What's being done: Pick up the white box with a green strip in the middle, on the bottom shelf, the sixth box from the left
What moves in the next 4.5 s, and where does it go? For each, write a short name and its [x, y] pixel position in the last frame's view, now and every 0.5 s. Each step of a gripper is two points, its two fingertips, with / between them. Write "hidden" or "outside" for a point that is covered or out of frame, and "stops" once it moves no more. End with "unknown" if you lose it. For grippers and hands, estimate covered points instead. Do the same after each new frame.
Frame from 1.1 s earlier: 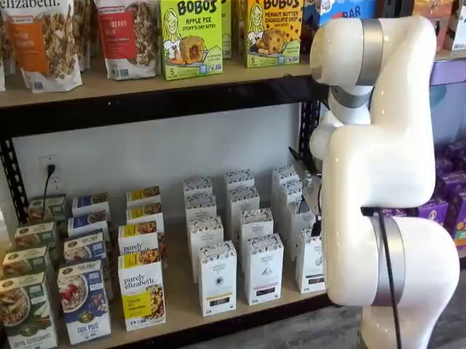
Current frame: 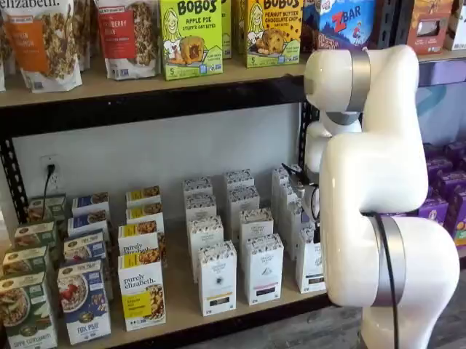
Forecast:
robot gripper: [316, 243]/[301, 221] [317, 249]/[303, 227] [317, 255]/[304, 232] [317, 258]/[304, 235] [316, 257]/[306, 237] [317, 257]/[309, 243] [316, 258]/[309, 245] stops

